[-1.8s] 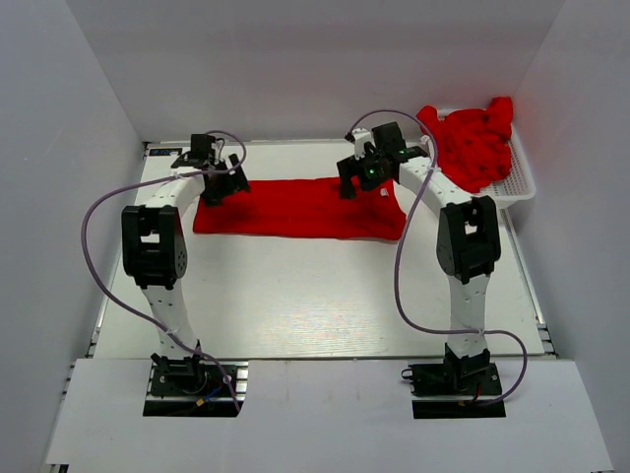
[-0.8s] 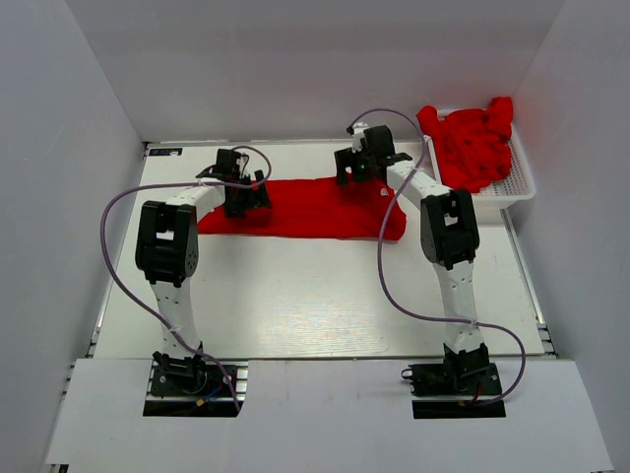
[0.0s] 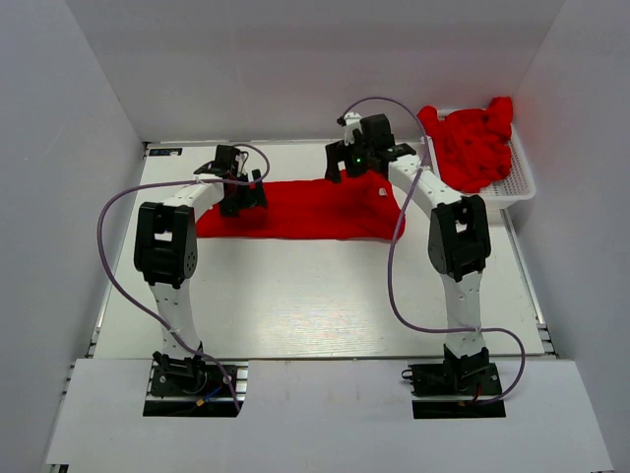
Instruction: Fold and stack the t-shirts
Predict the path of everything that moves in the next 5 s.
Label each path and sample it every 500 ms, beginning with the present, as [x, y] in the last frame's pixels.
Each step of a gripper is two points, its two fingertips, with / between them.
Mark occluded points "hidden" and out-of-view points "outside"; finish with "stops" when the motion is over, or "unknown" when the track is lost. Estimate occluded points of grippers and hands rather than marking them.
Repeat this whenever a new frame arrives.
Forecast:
red t-shirt: [302, 209] [302, 209] [302, 209] [302, 209] [302, 210] [295, 229] [294, 248] stops
robot's left gripper: [240, 215]/[266, 207] [237, 222]/[263, 214] [236, 222]/[262, 215] [226, 191]/[254, 184] [225, 221]/[251, 214] [247, 279]/[274, 269] [308, 305]/[335, 303] [307, 288]/[337, 292] [263, 288]/[297, 288] [243, 339]/[276, 333] [252, 340]/[283, 336]
robot's right gripper: [327, 177]/[349, 168] [335, 199]/[358, 194] [369, 178]/[396, 175] [356, 190]/[382, 184] [350, 212]/[376, 211] [329, 189]/[352, 189] [282, 184]/[299, 183] [285, 185]/[304, 181] [316, 180]/[338, 165] [342, 298]/[361, 276] [331, 332]/[349, 309]

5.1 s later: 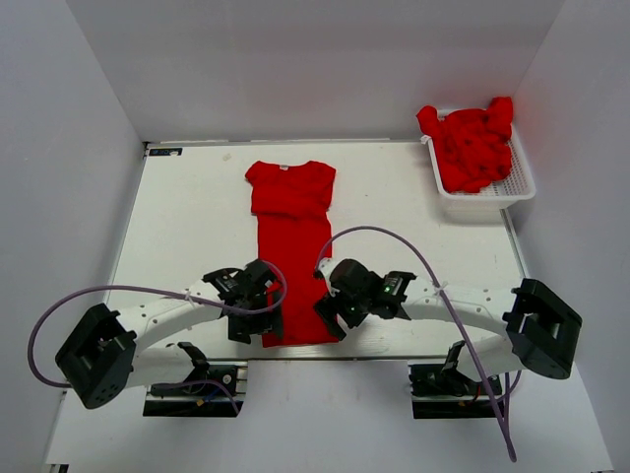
red t-shirt: [295, 252] [295, 252] [295, 252] [295, 252] [294, 244] [293, 234] [293, 227] [293, 222] stops
robot's left gripper: [251, 341]/[281, 337] [255, 341]/[283, 340] [266, 345]/[278, 345] [273, 344]/[273, 344] [278, 315]/[278, 315] [273, 286]/[273, 286] [272, 259]/[272, 259] [269, 240]/[269, 240] [269, 235]/[269, 235] [254, 233]/[282, 224] [252, 232]/[276, 225]
robot's right gripper: [329, 331]/[349, 309] [326, 338]/[348, 318] [326, 333]/[333, 328] [329, 335]/[329, 335] [323, 324]/[323, 324] [323, 294]/[323, 294] [315, 259]/[315, 259] [320, 239]/[320, 239] [317, 232]/[321, 230] [314, 229]/[338, 219] [319, 235]/[344, 227]

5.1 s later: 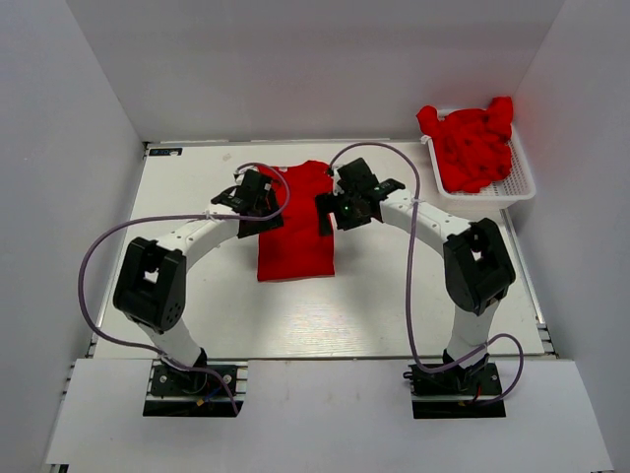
red t-shirt: [293, 220] [293, 220] [293, 219] [293, 219] [293, 219] [293, 219] [293, 219] [293, 220] [295, 234] [298, 226] [298, 220]
robot's left gripper: [252, 232]/[276, 225] [246, 234]/[274, 227] [245, 233]/[272, 225] [243, 232]/[271, 224] [241, 220]/[271, 214] [244, 277]/[273, 270] [254, 274]/[271, 270] [268, 272]/[268, 272] [266, 288]/[266, 288] [267, 243]/[267, 243] [265, 209]/[265, 209]
robot's right gripper: [321, 233]/[346, 226] [326, 239]/[352, 232] [325, 242]/[352, 236] [332, 240]/[360, 237] [327, 238]/[354, 229] [321, 280]/[344, 267] [321, 275]/[340, 266] [328, 272]/[328, 272] [340, 289]/[340, 289] [340, 255]/[340, 255] [335, 206]/[335, 206]

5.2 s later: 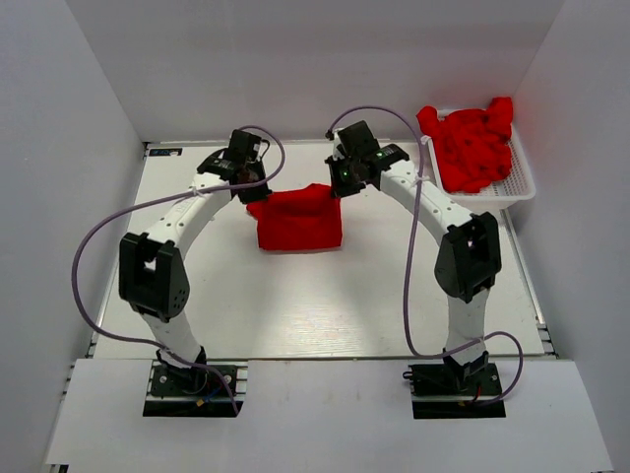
red t-shirt: [298, 219] [298, 216] [297, 214] [297, 214] [297, 214] [284, 206] [247, 192] [202, 179] [188, 174] [182, 171] [181, 171]
robot's left gripper: [264, 198]/[264, 198] [266, 195]/[266, 195] [248, 189]/[276, 183] [251, 212]/[275, 211] [263, 206]/[270, 206] [265, 199]/[265, 199] [215, 177]/[215, 177] [173, 167]/[173, 167] [156, 162]/[156, 162] [138, 157]/[164, 155] [144, 148]/[172, 145]
robot's right gripper: [333, 196]/[333, 196] [330, 194]/[330, 194] [320, 189]/[344, 185] [330, 193]/[356, 188] [333, 200]/[358, 194] [334, 201]/[359, 195] [335, 202]/[360, 197] [335, 203]/[360, 198] [333, 201]/[358, 196] [332, 201]/[357, 197] [330, 197]/[355, 192]

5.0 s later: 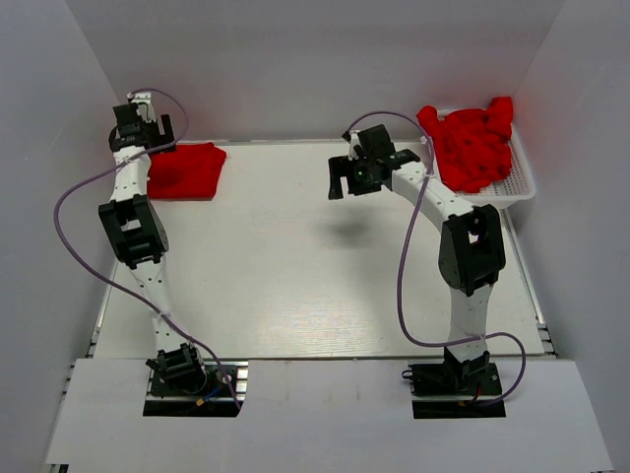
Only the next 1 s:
robot's left gripper: [144, 148]/[172, 145] [216, 172]/[244, 167] [246, 232]/[277, 230]
robot's right gripper: [330, 197]/[355, 192] [355, 209]/[383, 209] [378, 235]/[405, 239]

